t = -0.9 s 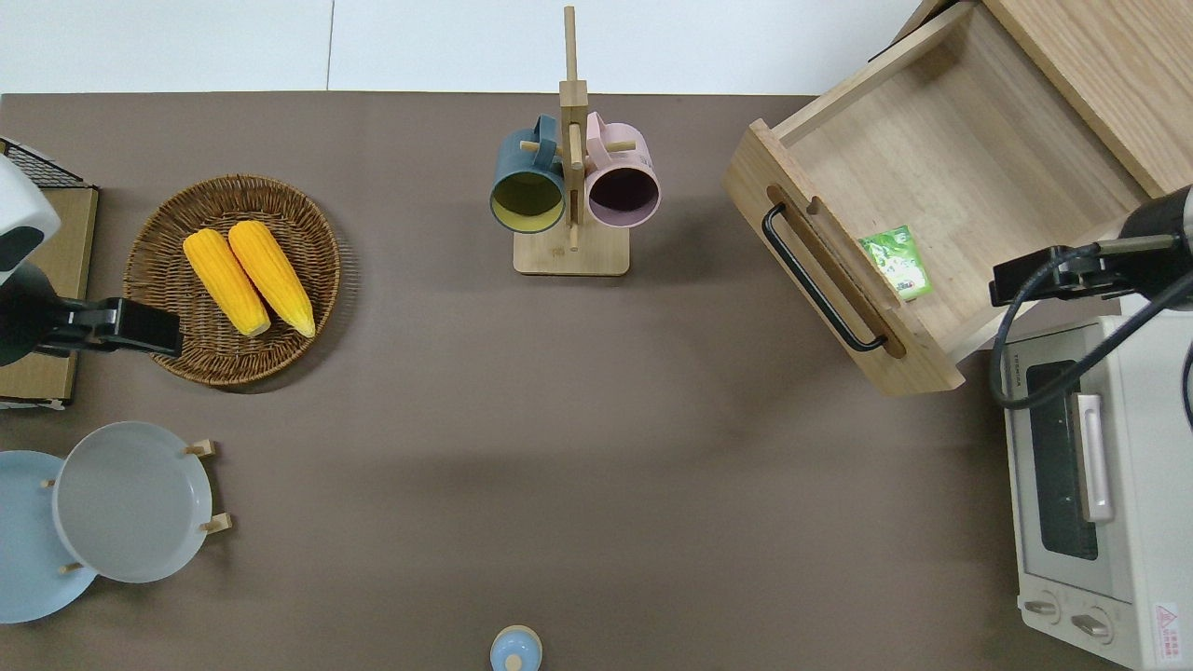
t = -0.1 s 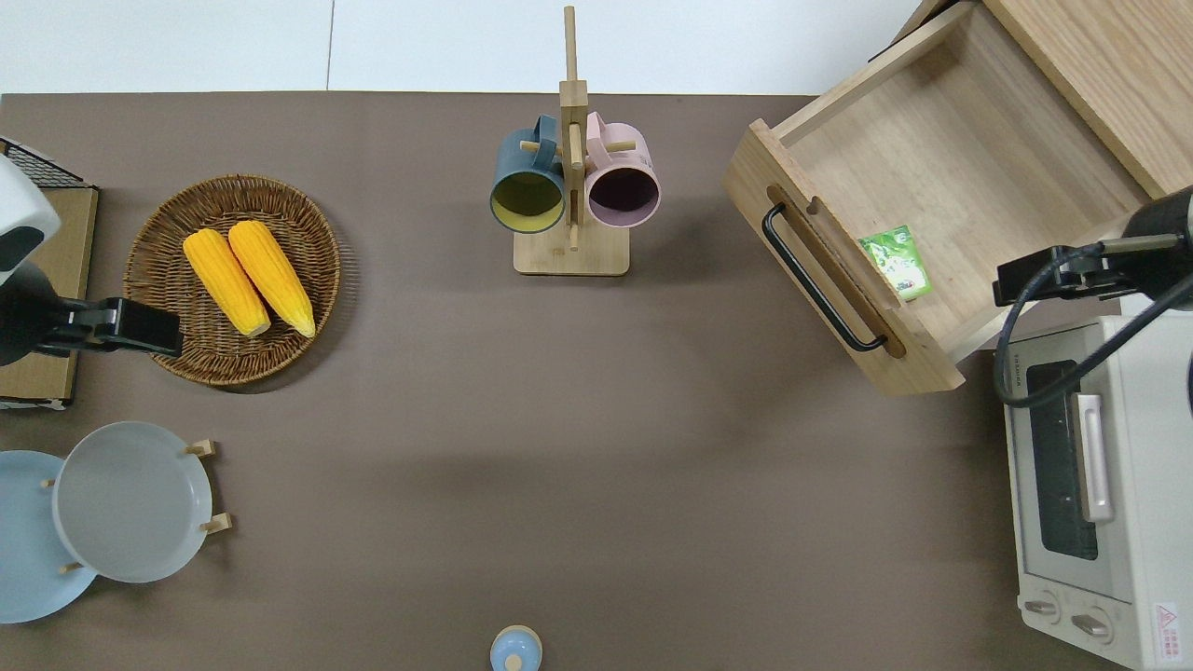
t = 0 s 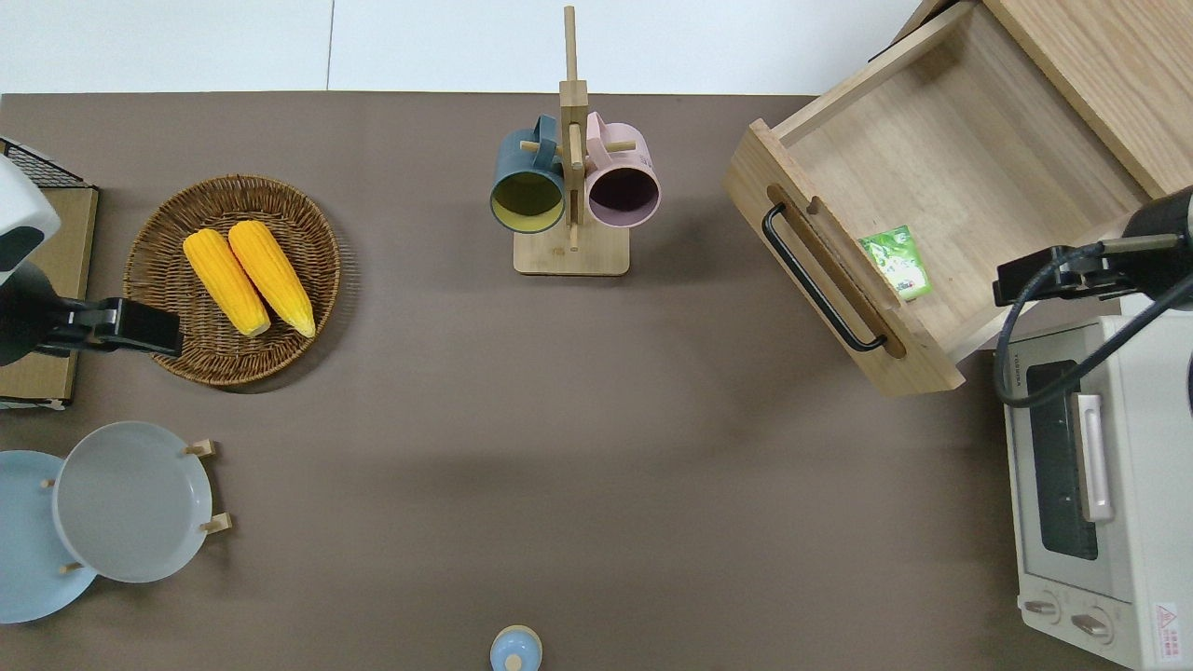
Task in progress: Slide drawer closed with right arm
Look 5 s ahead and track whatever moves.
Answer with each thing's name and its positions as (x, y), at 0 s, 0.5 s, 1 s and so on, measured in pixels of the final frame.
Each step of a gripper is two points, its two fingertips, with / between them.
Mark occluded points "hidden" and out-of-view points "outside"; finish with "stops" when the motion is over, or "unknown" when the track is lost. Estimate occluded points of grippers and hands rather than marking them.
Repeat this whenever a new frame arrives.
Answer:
wooden drawer with black handle: (941, 205) (941, 205) (941, 205) (941, 205) (941, 205) (941, 205) (941, 205) (941, 205) (944, 202) (977, 178) (1019, 146)
right gripper: (997, 272)/(995, 296) (1021, 273)/(1018, 295) (1032, 279)/(1030, 301) (998, 306)/(998, 326) (852, 331)/(853, 352) (789, 339)/(795, 359) (791, 310)/(802, 328) (806, 284)/(818, 302) (820, 265)/(833, 281) (854, 239)/(867, 255) (898, 206)/(911, 223)

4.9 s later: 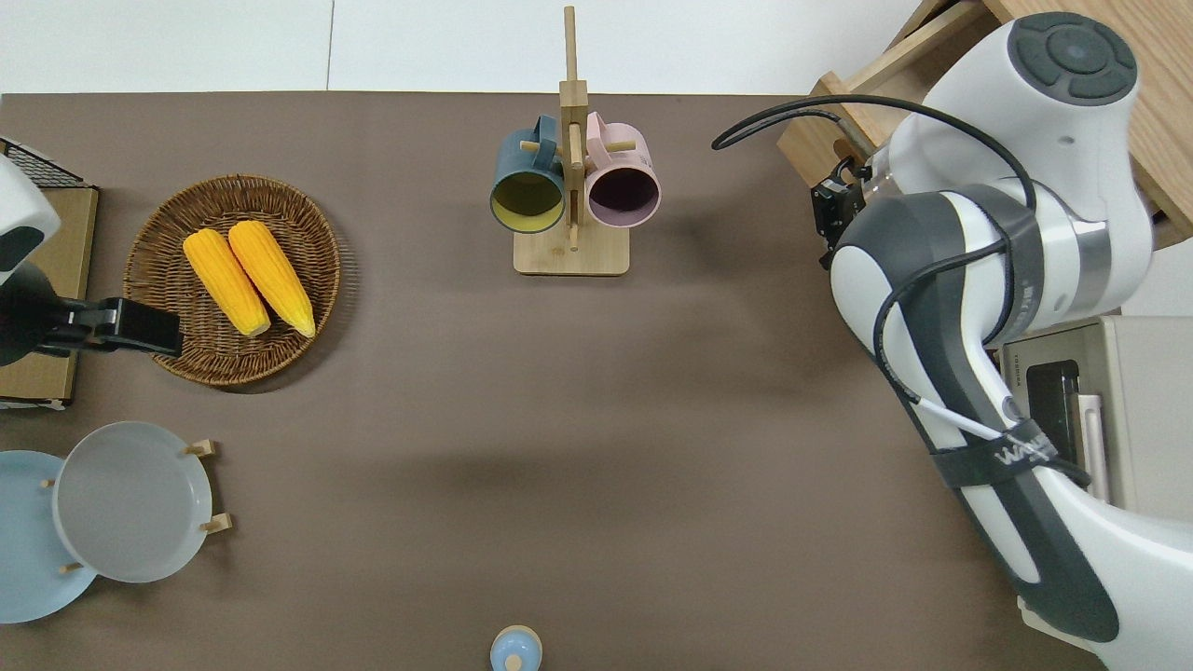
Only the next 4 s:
wooden drawer with black handle: (1012, 151) (1062, 114) (1110, 77) (1132, 62) stops
right gripper: (891, 211)/(904, 227) (947, 176)/(960, 193) (1001, 147)/(1014, 164) (1022, 142)/(1035, 159) (997, 147)/(1010, 164) (957, 182)/(966, 202) (950, 219)/(955, 240) (961, 251)/(962, 274) (971, 283)/(969, 308)

